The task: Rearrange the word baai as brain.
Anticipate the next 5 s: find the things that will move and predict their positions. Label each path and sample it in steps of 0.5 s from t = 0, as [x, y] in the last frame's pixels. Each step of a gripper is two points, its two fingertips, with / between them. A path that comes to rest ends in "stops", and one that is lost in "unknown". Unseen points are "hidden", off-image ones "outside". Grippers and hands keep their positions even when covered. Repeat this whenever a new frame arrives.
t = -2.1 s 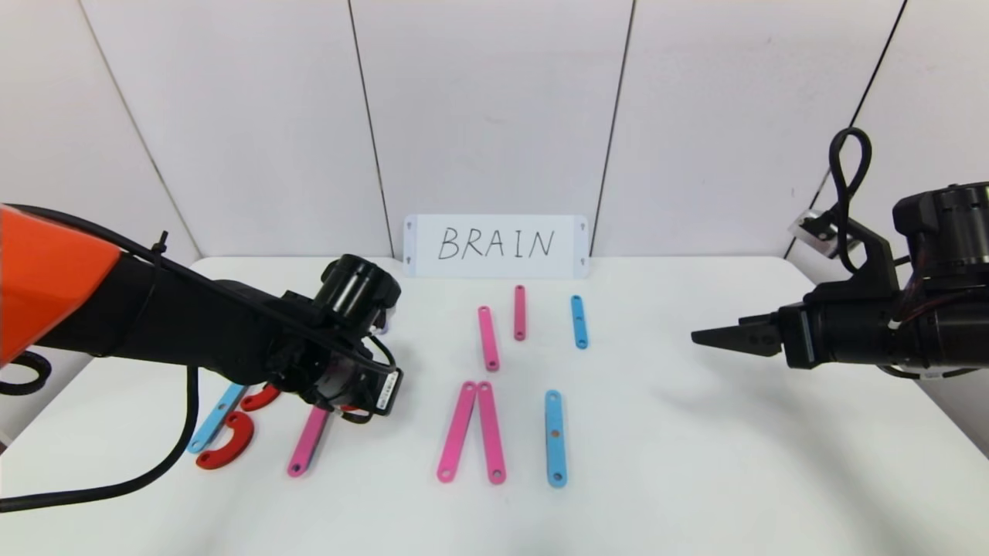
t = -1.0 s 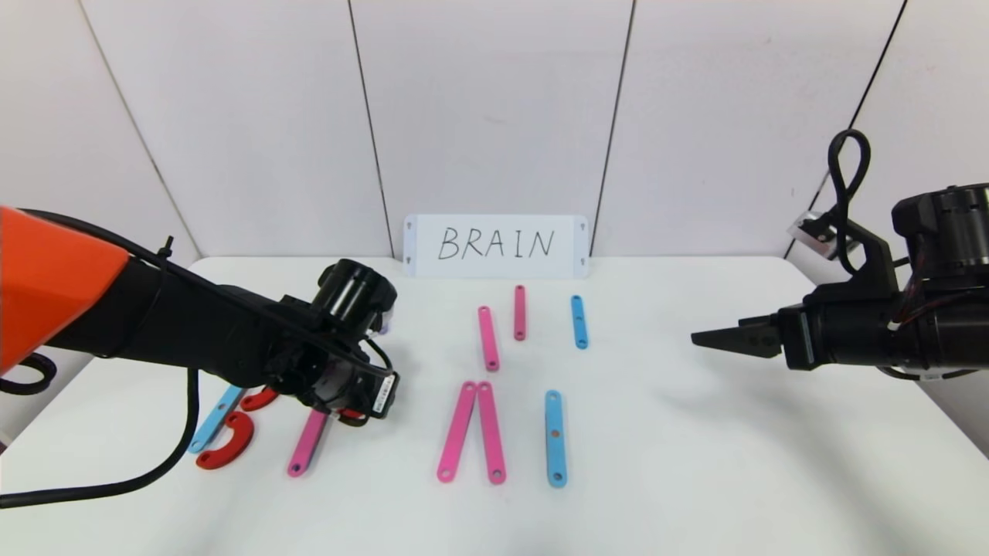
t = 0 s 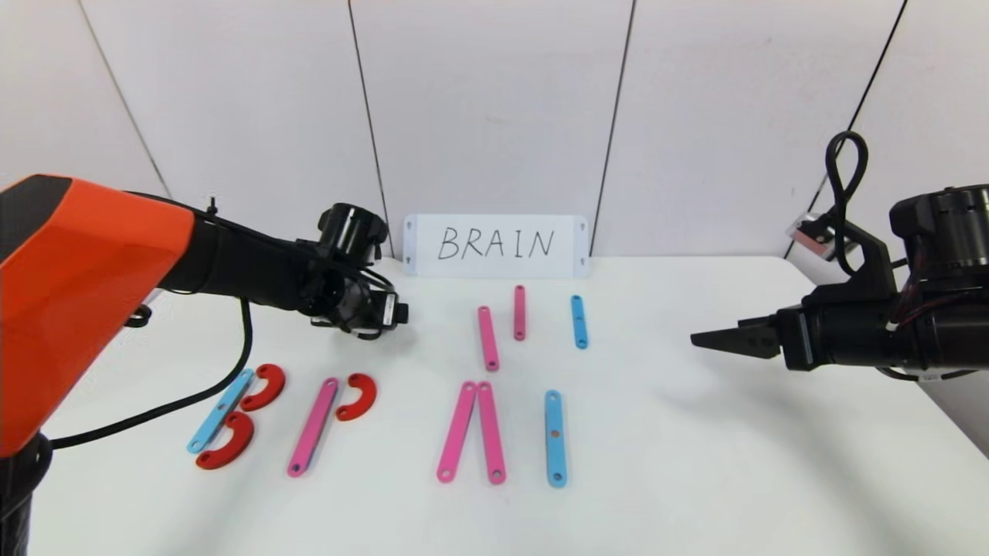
short purple strip: hidden [383, 315] [383, 315] [376, 314] [364, 316] [344, 327] hidden hidden hidden hidden hidden
robot's left gripper: [340, 315]/[401, 319] [346, 312]/[404, 307] [363, 314]/[391, 311] [372, 313]/[380, 312] [364, 312]/[372, 310] [340, 325]/[349, 321] [335, 383]/[346, 380] [342, 411]/[353, 407] [335, 417]/[346, 412] [334, 433]/[345, 428] [333, 440]/[344, 434]

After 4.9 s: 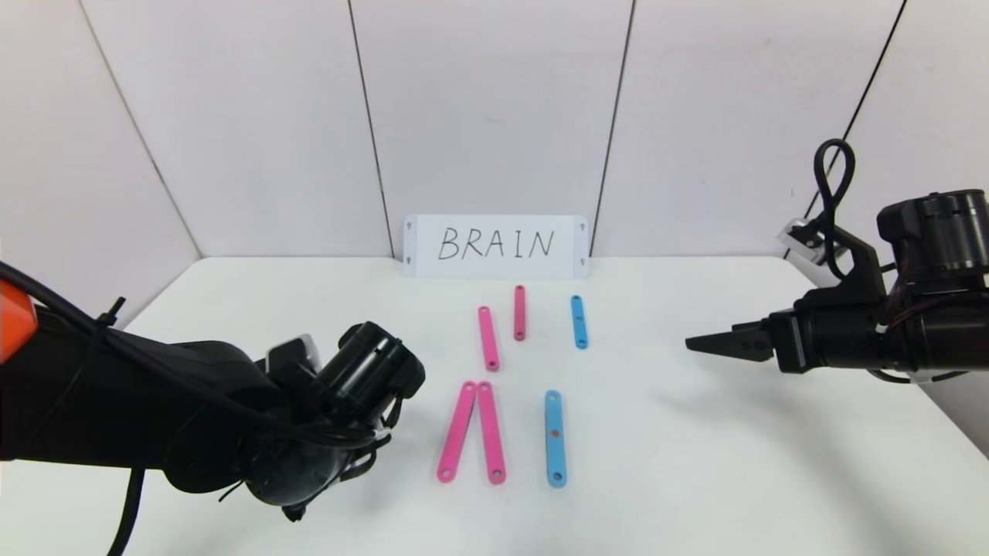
robot's left gripper: [334, 438]/[345, 433] [331, 451]/[342, 445] [337, 448]/[348, 442] [338, 449]/[348, 443] [339, 447]/[350, 441] [330, 451]/[356, 439] [315, 454]/[389, 417] [312, 437]/[394, 406] [328, 359]/[411, 354] [302, 296]/[375, 295] [246, 257]/[316, 257]
robot's right gripper: [698, 340]/[742, 330] [698, 340]/[742, 329] [698, 340]/[742, 330] [699, 340]/[743, 330] [700, 340]/[744, 330] [700, 341]/[744, 330] [700, 341]/[744, 330] [700, 346]/[744, 331] [701, 342]/[745, 328] [700, 338]/[744, 324] [689, 321]/[738, 308]

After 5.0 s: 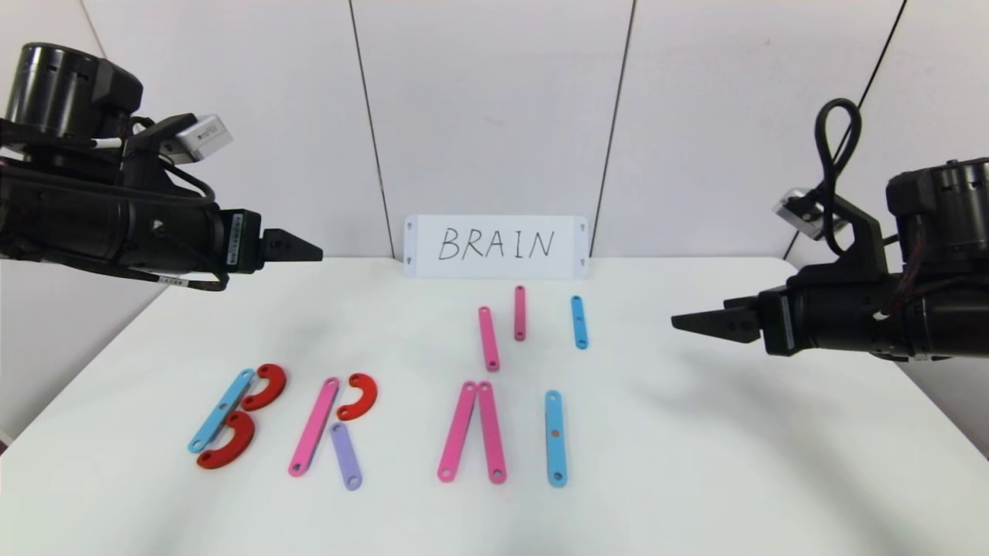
pink strip: [488, 338] [488, 338] [488, 338] [488, 338] [488, 338] [488, 338] [488, 338] [485, 338] [480, 337] [518, 350] [564, 365]
robot's left gripper: [246, 257]/[316, 257] [233, 246]/[301, 242] [228, 244]/[296, 239] [233, 248]/[300, 243] [238, 252]/[305, 247] stops
robot's right gripper: [689, 321]/[738, 308] [607, 294]/[667, 279] [519, 296]/[578, 279] [470, 308]/[527, 290] [455, 321]/[512, 305] [450, 337]/[506, 322] [451, 338]/[507, 324] [461, 336]/[497, 328] [475, 332]/[484, 330] [495, 301]/[504, 300] [553, 310]/[563, 310]

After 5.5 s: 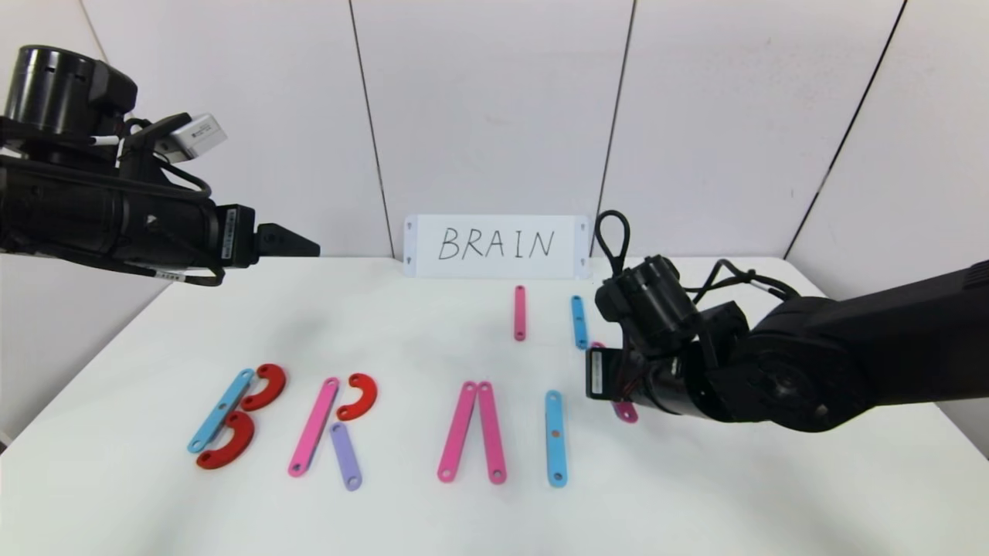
pink strip: [612, 381] [617, 400] [622, 419] [622, 424] stops
robot's right gripper: [605, 368]/[616, 368] [618, 392]/[629, 392] [619, 409]/[630, 410] [612, 412]/[638, 413] [588, 390]/[660, 395] [562, 325]/[633, 322] [523, 298]/[585, 290] [508, 306]/[564, 298] [502, 313]/[556, 305] [512, 316]/[545, 311] [524, 315]/[531, 314]

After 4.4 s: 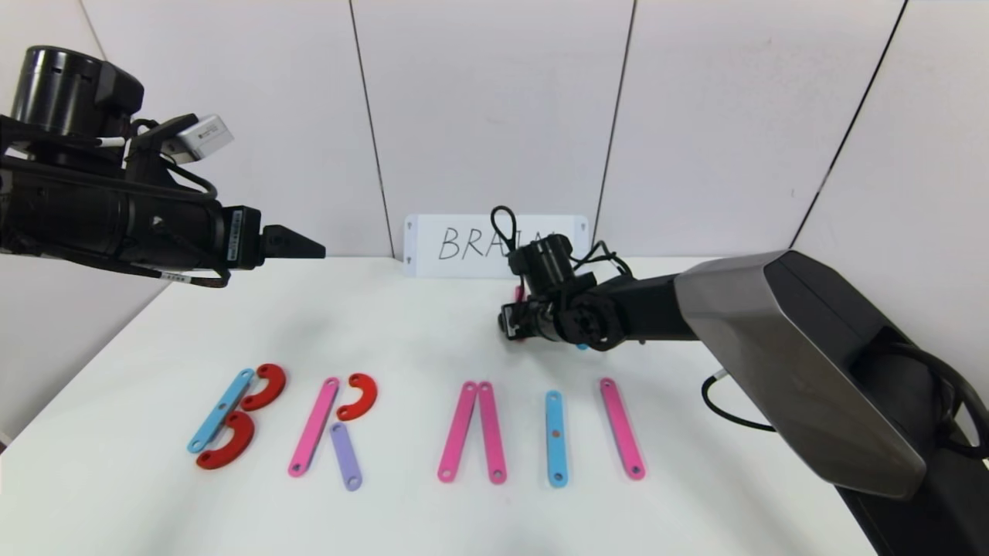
dark pink strip: [519, 312] [521, 313] [521, 314] [521, 313] [529, 304] [569, 306] [637, 335] [680, 386] [685, 402] [686, 412] [686, 415]
robot's right gripper: [508, 316]/[549, 310] [524, 315]/[531, 314] [524, 315]/[531, 314] [524, 313]/[531, 312] [531, 303]/[539, 302] [575, 306]/[583, 305] [642, 337]/[652, 337] [687, 390]/[697, 391] [689, 404]/[699, 405] [689, 412]/[699, 413] [678, 413]/[713, 417]

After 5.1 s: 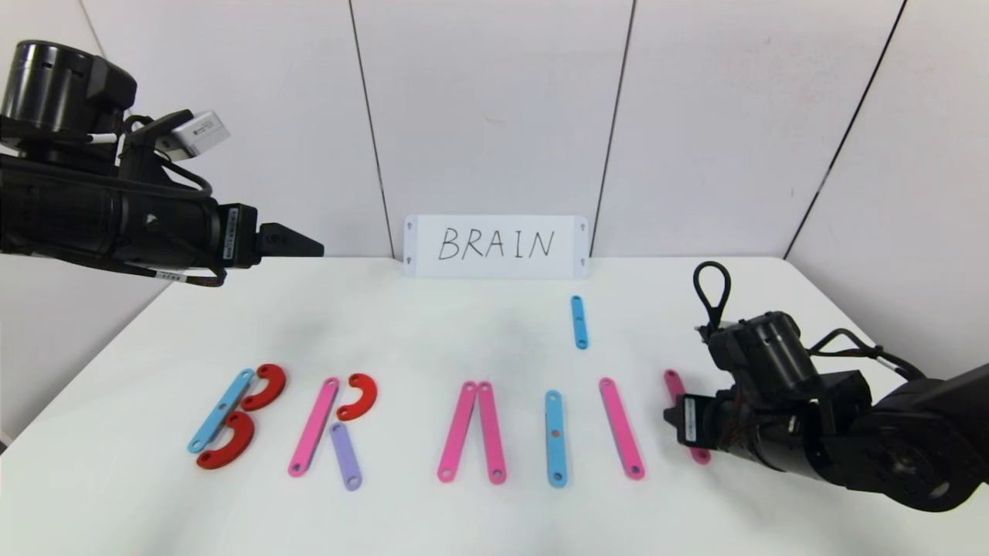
blue strip: [579, 321] [579, 321] [579, 321] [579, 321] [579, 321] [581, 321] [589, 328] [603, 344] [618, 361] [633, 377] [646, 395]
robot's right gripper: [674, 412]/[717, 418] [644, 364]/[716, 371] [603, 313]/[667, 312] [578, 312]/[635, 307] [563, 316]/[616, 309] [578, 318]/[595, 316] [583, 319]/[591, 318] [591, 324]/[599, 323] [611, 347]/[619, 346] [636, 381]/[644, 378] [641, 387]/[650, 385]

